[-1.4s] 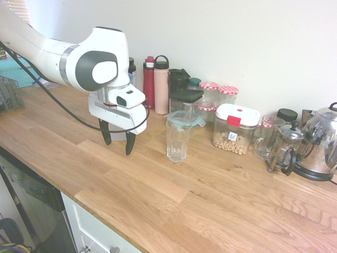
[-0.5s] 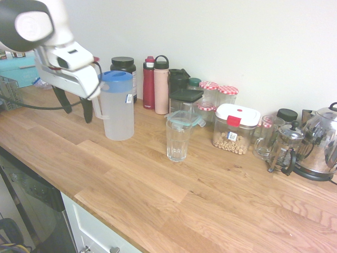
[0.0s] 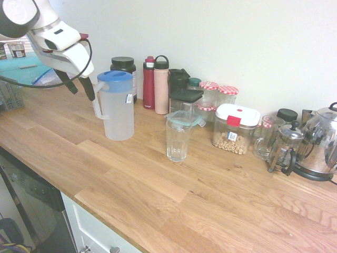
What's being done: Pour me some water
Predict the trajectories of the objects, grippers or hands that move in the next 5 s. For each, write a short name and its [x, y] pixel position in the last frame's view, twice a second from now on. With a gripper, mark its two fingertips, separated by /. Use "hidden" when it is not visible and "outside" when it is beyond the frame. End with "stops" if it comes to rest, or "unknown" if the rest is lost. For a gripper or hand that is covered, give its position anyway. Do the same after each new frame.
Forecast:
translucent pitcher with blue lid: [116, 105] [116, 105] [116, 105] [115, 104] [113, 100] [104, 99] [98, 109] [125, 128] [167, 138] [192, 140] [194, 147]
gripper: [90, 96]/[74, 90] [105, 97]/[87, 92] [108, 96]/[92, 93] [107, 95]/[99, 93] [104, 95]/[102, 95] [89, 86]/[88, 85] [78, 98]/[76, 98] [113, 120]/[110, 120] [177, 129]/[173, 129] [196, 112]/[194, 112] [192, 112]/[190, 112]

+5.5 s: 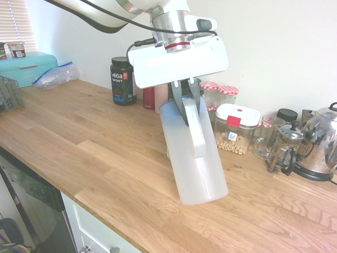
translucent pitcher with blue lid: [193, 149] [204, 148] [202, 141] [201, 140] [200, 139] [198, 139] [178, 138] [142, 139] [116, 117] [100, 99] [101, 98]
gripper: [192, 118]/[189, 119] [200, 111]/[198, 112] [198, 105]/[195, 106] [194, 109]/[192, 110] [199, 104]/[197, 105] [209, 119]/[206, 119] [189, 130]/[186, 130] [143, 129]/[140, 129] [98, 115]/[96, 114] [76, 94]/[74, 93] [88, 91]/[87, 91]

